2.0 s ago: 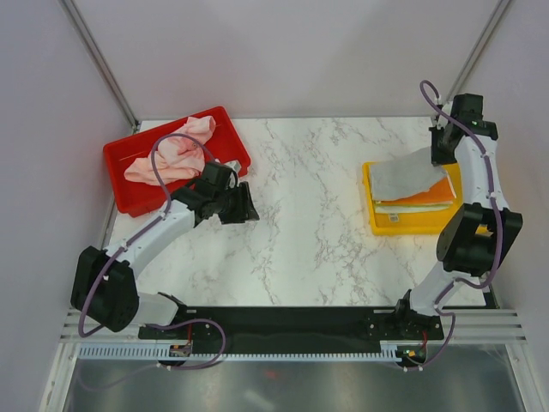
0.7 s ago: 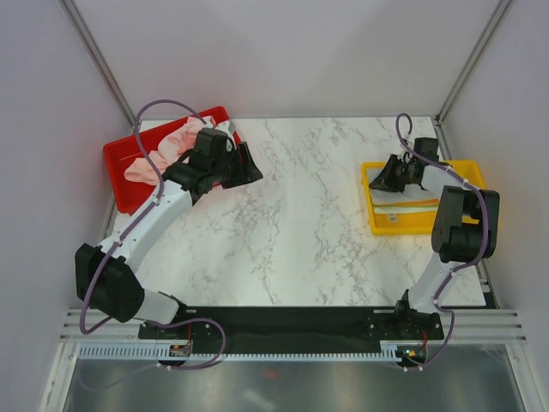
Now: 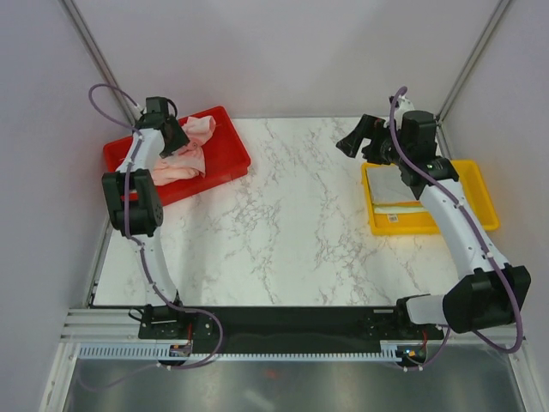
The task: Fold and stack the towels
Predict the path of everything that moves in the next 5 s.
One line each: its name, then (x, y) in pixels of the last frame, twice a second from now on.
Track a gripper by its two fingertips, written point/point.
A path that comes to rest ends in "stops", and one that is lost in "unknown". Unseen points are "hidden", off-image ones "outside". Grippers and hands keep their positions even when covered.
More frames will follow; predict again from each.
pink rabbit-print towel: (188, 146) (186, 134) (222, 191) (258, 248) (273, 273) (273, 272) (285, 256) (301, 255) (309, 258) stops
robot's left gripper: (173, 153)/(186, 145) (181, 121)/(181, 121) (272, 178)/(272, 178) (248, 236)/(266, 235) (237, 248)/(255, 246) (237, 248)/(255, 243) (228, 184)/(246, 177) (259, 231)/(274, 227) (292, 213)/(306, 213) (298, 236)/(311, 240) (302, 238)/(302, 238)
robot's right gripper: (340, 144)/(363, 149) (346, 142)/(370, 145) (358, 169)/(384, 172) (342, 215)/(367, 218) (312, 267)/(327, 267) (303, 281)/(317, 287) (307, 226)/(307, 226) (305, 262)/(305, 262) (332, 292)/(332, 292) (333, 287)/(333, 287) (336, 284)/(336, 284)

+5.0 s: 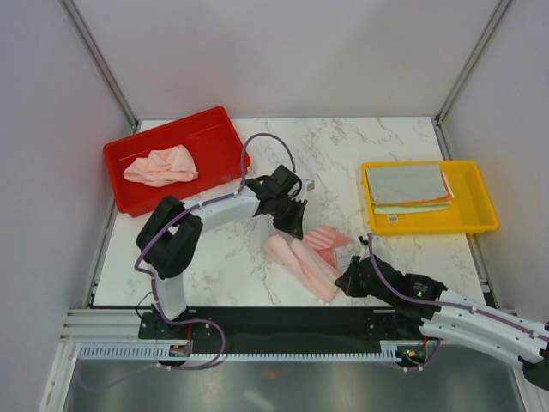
pink rabbit-print towel: (310, 258) (300, 238) (299, 248) (299, 252) (299, 252) (299, 252) (301, 245) (302, 233) (301, 217) (301, 210) (302, 210)
robot's left gripper: (301, 237)/(301, 237) (286, 207)/(288, 207) (276, 232)/(293, 234) (267, 226)/(279, 226) (268, 237)/(280, 237) (273, 237)/(274, 237) (273, 231)/(273, 231) (264, 209)/(264, 209) (260, 152)/(260, 152) (266, 160)/(266, 160) (269, 158)/(269, 158)
robot's right gripper: (336, 283)/(336, 283) (332, 236)/(332, 236) (337, 251)/(337, 251) (341, 253)/(341, 253) (341, 252)/(341, 252) (341, 252)/(341, 252) (341, 252)/(341, 252) (356, 212)/(356, 212) (361, 141)/(361, 141) (336, 144)/(336, 144) (325, 145)/(325, 145)

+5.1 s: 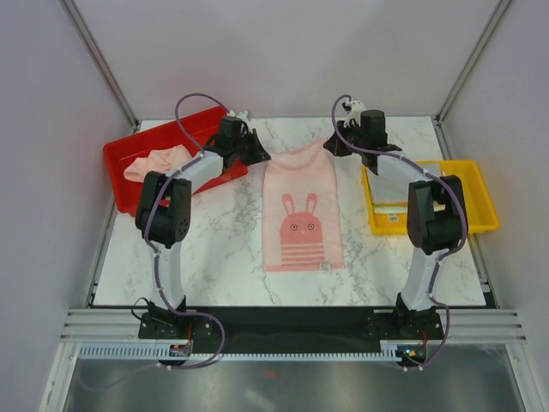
pink rabbit-print towel: (302, 209) (302, 221) (302, 233) (302, 235) (302, 235) (302, 235) (302, 235) (302, 235) (302, 236) (302, 238) (302, 242)
robot's left gripper: (270, 158)/(270, 158) (265, 183)/(265, 183) (268, 229)/(273, 229) (266, 210)/(276, 210) (262, 224)/(271, 224) (268, 225)/(271, 225) (272, 221)/(272, 221) (270, 216)/(270, 216) (265, 233)/(265, 233) (266, 241)/(266, 241) (265, 252)/(265, 252)
robot's right gripper: (326, 145)/(326, 145) (337, 173)/(337, 173) (330, 225)/(330, 225) (333, 237)/(333, 237) (334, 236)/(334, 236) (334, 236)/(334, 236) (334, 236)/(334, 236) (338, 226)/(338, 226) (341, 232)/(341, 232) (337, 243)/(337, 243) (339, 253)/(339, 253)

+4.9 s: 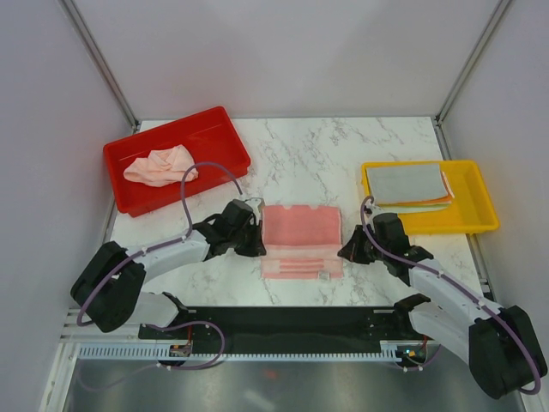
robot's left gripper: (265, 252)/(265, 252) (265, 248)/(265, 248) (264, 248)/(264, 248) (259, 260)/(264, 261) (261, 239)/(277, 240) (270, 253)/(278, 254) (272, 269)/(279, 270) (280, 276)/(287, 277) (285, 273)/(292, 274) (297, 267)/(304, 267) (324, 275)/(330, 276)
robot's right gripper: (339, 253)/(339, 253) (339, 250)/(339, 250) (340, 249)/(340, 249) (340, 260)/(344, 262) (335, 232)/(346, 234) (332, 243)/(340, 243) (333, 241)/(341, 242) (325, 243)/(334, 242) (321, 246)/(330, 246) (335, 258)/(338, 258) (340, 238)/(349, 241)

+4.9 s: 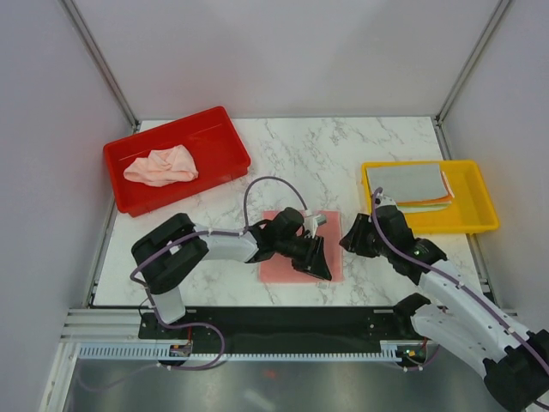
robot's left gripper: (325, 276)/(330, 277) (264, 201)/(273, 197) (259, 219)/(267, 216) (261, 219)/(268, 216) (266, 217)/(266, 217) (264, 214)/(275, 211) (269, 202)/(279, 202) (272, 210)/(280, 211) (269, 211)/(278, 213) (262, 208)/(272, 210) (264, 206)/(271, 207)
robot's right gripper: (340, 242)/(349, 244) (335, 224)/(343, 225) (338, 250)/(349, 252) (340, 274)/(343, 275) (343, 274)/(343, 274) (341, 269)/(352, 272) (327, 201)/(342, 202) (334, 210)/(344, 209) (337, 214)/(339, 214) (337, 208)/(337, 208) (338, 208)/(338, 208)

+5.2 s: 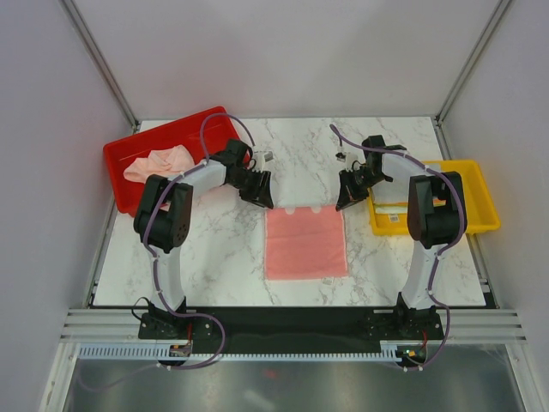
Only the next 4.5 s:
pink rabbit-print towel: (305, 243) (305, 239) (304, 229) (303, 230) (303, 235) (303, 240) (303, 242) stops
robot's left gripper: (265, 206)/(273, 207) (265, 210)/(272, 211) (267, 198)/(267, 198) (262, 193)/(262, 193) (266, 223)/(266, 223) (263, 239)/(263, 239) (262, 247)/(262, 247) (265, 242)/(273, 244) (262, 263)/(270, 263) (277, 236)/(286, 236)
robot's right gripper: (338, 209)/(338, 209) (338, 209)/(338, 209) (336, 197)/(336, 197) (339, 200)/(339, 200) (343, 222)/(343, 222) (342, 235)/(342, 235) (340, 253)/(342, 253) (338, 234)/(345, 235) (335, 254)/(341, 255) (316, 238)/(321, 239)

